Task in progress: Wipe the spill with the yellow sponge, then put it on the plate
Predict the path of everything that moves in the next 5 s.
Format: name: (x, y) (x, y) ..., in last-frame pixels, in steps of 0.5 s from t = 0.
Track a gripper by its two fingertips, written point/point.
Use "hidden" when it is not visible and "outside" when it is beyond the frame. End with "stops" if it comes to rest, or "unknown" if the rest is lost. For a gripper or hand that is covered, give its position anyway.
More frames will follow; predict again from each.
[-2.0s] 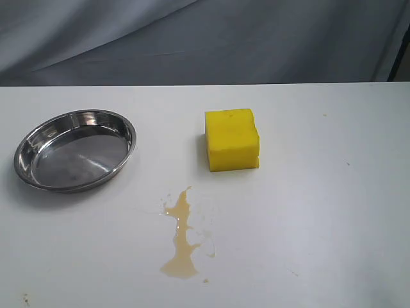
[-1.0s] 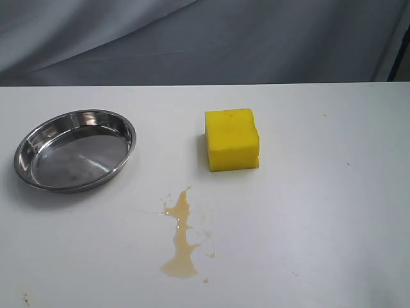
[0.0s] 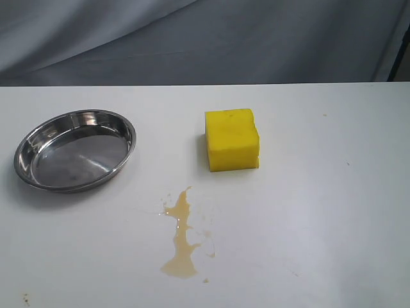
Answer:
robot's right gripper: outside outside outside outside (268, 89)/(268, 89) (208, 100)/(254, 90) (201, 117)/(247, 105) (199, 128)/(244, 116) (198, 127)/(242, 114) (208, 125)/(249, 114) (208, 137)/(242, 126)

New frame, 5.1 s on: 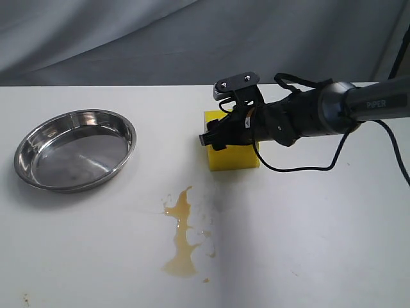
yellow sponge: (232, 140) (231, 140) (232, 139) (195, 167) (181, 191) (182, 199) (185, 204) (188, 209) (200, 252) (203, 264) (200, 261)
robot's right gripper: (210, 138)/(240, 129) (220, 143)/(234, 138) (223, 132)/(232, 129) (175, 161)/(181, 155) (171, 200)/(176, 194) (171, 201)/(177, 196) (173, 221)/(178, 217) (172, 199)/(177, 194) (188, 257)/(193, 252) (188, 276)/(192, 271) (174, 253)/(178, 248)

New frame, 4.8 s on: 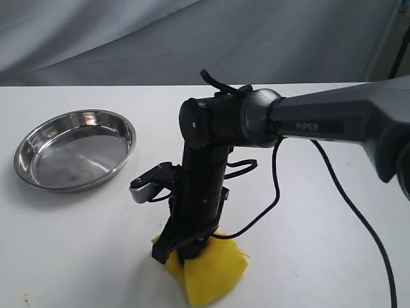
yellow sponge: (202, 265) (197, 254) (192, 243) (190, 239) (196, 205) (209, 190) (181, 227) (169, 247) (192, 181) (177, 216) (163, 250)
robot's right gripper: (185, 270)/(190, 265) (170, 235)/(181, 223) (153, 215)/(188, 178) (186, 255)/(208, 230) (187, 223)/(192, 218) (221, 189)/(226, 186) (180, 242)/(184, 238) (177, 256)/(181, 251) (214, 173)/(218, 170) (200, 207)/(203, 204) (165, 290)/(167, 284)

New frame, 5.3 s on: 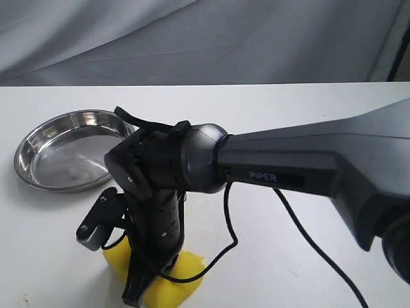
yellow sponge: (154, 271) (204, 195) (226, 200) (192, 237) (163, 224) (159, 155) (160, 169) (163, 203) (163, 224) stops
robot's right gripper: (164, 274)/(166, 269) (216, 197)/(219, 194) (242, 199)/(245, 196) (188, 263)/(190, 259) (176, 226)/(179, 222) (168, 141)/(171, 138) (169, 209)/(172, 205) (168, 240)/(171, 237) (167, 248)/(171, 245) (147, 235)/(177, 204) (144, 213)/(167, 185)

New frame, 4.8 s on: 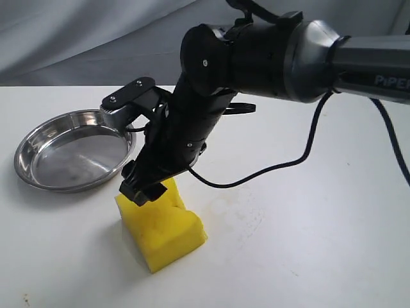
yellow sponge: (161, 225) (161, 226) (174, 220) (221, 194) (195, 227) (156, 242) (219, 210) (222, 212) (161, 245) (133, 249) (114, 225)
robot's right gripper: (135, 201)/(168, 170) (153, 228)/(162, 215) (159, 226)/(163, 220) (223, 189)/(227, 183) (176, 238)/(181, 234) (129, 239)/(133, 235) (224, 178)/(227, 173) (221, 215)/(224, 210) (140, 254)/(144, 248) (118, 252)/(123, 246) (105, 231)/(110, 225)

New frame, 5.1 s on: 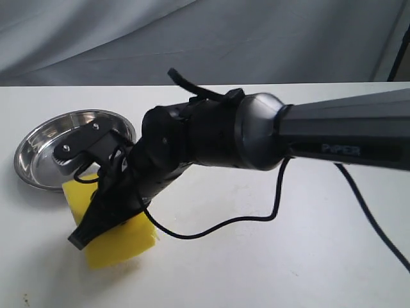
yellow sponge: (110, 219) (108, 233) (117, 255) (138, 244) (172, 208) (176, 163) (132, 128) (106, 138) (92, 150) (90, 148) (90, 147)
robot's right gripper: (99, 216)/(105, 210) (99, 222)/(105, 216) (100, 258)/(106, 252) (144, 244)/(148, 238) (179, 206)/(184, 202) (178, 166)/(183, 161) (123, 115)/(129, 112) (84, 105)/(90, 103) (84, 122)/(89, 120) (76, 106)/(88, 100) (112, 67)/(124, 59)

